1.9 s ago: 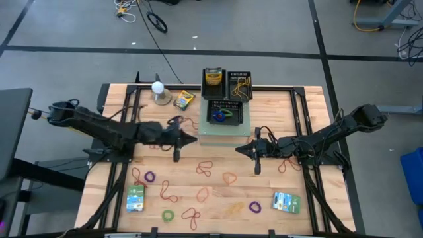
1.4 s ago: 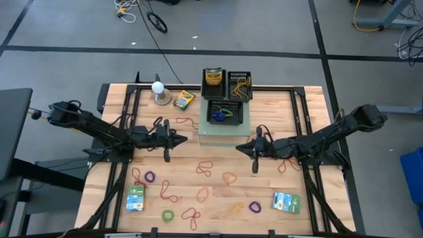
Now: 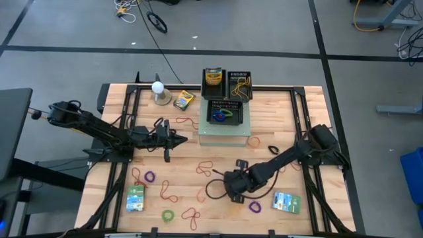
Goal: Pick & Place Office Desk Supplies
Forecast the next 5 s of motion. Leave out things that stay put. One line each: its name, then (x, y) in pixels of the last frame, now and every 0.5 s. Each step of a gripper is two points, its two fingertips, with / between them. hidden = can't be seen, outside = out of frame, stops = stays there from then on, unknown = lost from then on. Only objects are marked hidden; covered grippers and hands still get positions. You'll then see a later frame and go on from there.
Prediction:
orange rubber band: hidden hidden hidden hidden (223, 153) hidden (239, 89) (239, 87) stops
robot's right gripper: (232, 184)/(233, 179) (232, 183)/(232, 181) (233, 180)/(233, 180) (226, 180)/(226, 180) (229, 121)/(229, 121) (242, 77)/(242, 76) (238, 82)/(239, 81) (239, 85)/(243, 82) (240, 123)/(240, 122) (242, 145)/(242, 145) (245, 148)/(245, 148)

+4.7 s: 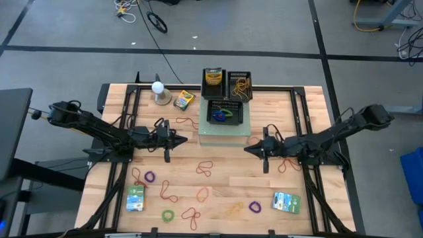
robot's left gripper: (188, 139)/(188, 140) (188, 139)/(188, 140) (188, 139)/(188, 140) (188, 138)/(188, 139) (191, 138)/(191, 138) (189, 160)/(188, 161) (183, 170)/(183, 171) (160, 181)/(162, 188) (166, 188)/(166, 197) (166, 194)/(164, 203) (161, 186)/(162, 196)
robot's right gripper: (244, 149)/(244, 149) (244, 145)/(244, 144) (244, 142)/(244, 142) (243, 136)/(243, 136) (243, 137)/(243, 136) (243, 142)/(243, 142) (244, 145)/(244, 145) stops

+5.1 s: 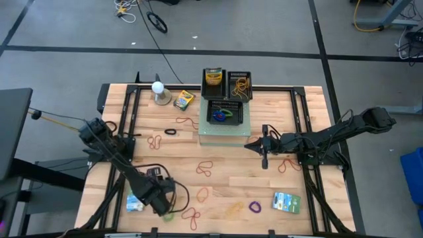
red rubber band: hidden hidden hidden (202, 175) (213, 171) (221, 164) (224, 164) (222, 164) (220, 164) (218, 164) (215, 164)
robot's left gripper: (162, 185)/(164, 195) (163, 186)/(164, 191) (167, 186)/(167, 186) (190, 176)/(190, 176) (215, 170)/(215, 170) (222, 165)/(222, 165) (224, 160)/(224, 160) (221, 157)/(222, 159) (211, 153)/(212, 160) (193, 146)/(193, 152) (180, 127)/(182, 132)
robot's right gripper: (244, 147)/(244, 146) (244, 146)/(244, 146) (244, 146)/(244, 146) (244, 147)/(244, 146) (241, 162)/(240, 156) (228, 169)/(227, 160) (220, 172)/(219, 163) (219, 167)/(219, 166) stops

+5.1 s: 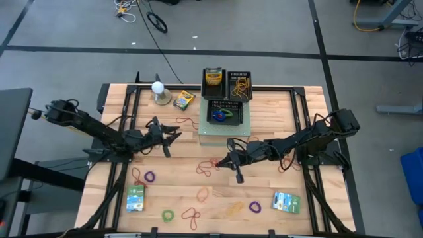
red rubber band: (214, 164) (217, 149) (243, 89) (244, 73) (240, 79) (237, 84) stops
robot's right gripper: (215, 166)/(215, 166) (215, 153)/(215, 153) (244, 88)/(245, 88) (243, 70)/(243, 70) (238, 77)/(240, 75) (239, 76)/(245, 71) (243, 90)/(244, 89) (252, 118)/(252, 117) (253, 129)/(253, 129) (255, 147)/(255, 147) (256, 161)/(256, 161)

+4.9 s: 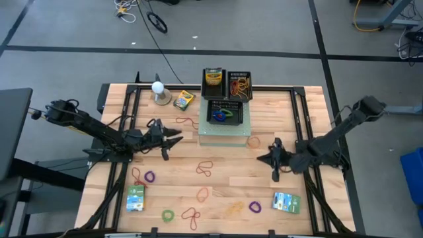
purple hair tie: (255, 207) (255, 207) (255, 207) (255, 207) (255, 207) (255, 207) (255, 207) hidden hidden (242, 173) (228, 124)
robot's right gripper: (257, 159)/(257, 158) (247, 171)/(247, 171) (245, 175)/(245, 175) (246, 179)/(246, 178) (251, 187)/(250, 184) (250, 201)/(249, 194) (253, 204)/(251, 194) (253, 206)/(251, 199) (252, 205)/(252, 202) (240, 178)/(239, 176) (230, 105)/(231, 104)

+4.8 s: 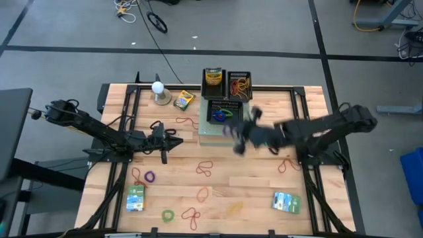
purple hair tie: (228, 130) (228, 114) (228, 107) stops
green and blue box: (135, 198) (135, 198) (135, 198) (135, 198) (135, 198) (135, 198) (135, 198) (135, 198) (136, 198) (138, 197) (159, 195)
robot's left gripper: (183, 140)/(183, 141) (183, 140)/(183, 141) (183, 140)/(183, 141) (183, 138)/(183, 139) (186, 141)/(186, 142) (186, 182)/(186, 182) (154, 201)/(154, 207) (137, 202)/(138, 213) (139, 204)/(140, 210) (138, 204)/(138, 204) (158, 201)/(158, 201)
robot's right gripper: (230, 125)/(230, 124) (230, 105)/(231, 104) (230, 112)/(235, 105) (246, 149)/(246, 148) (247, 171)/(247, 170) (242, 176)/(242, 175) stops

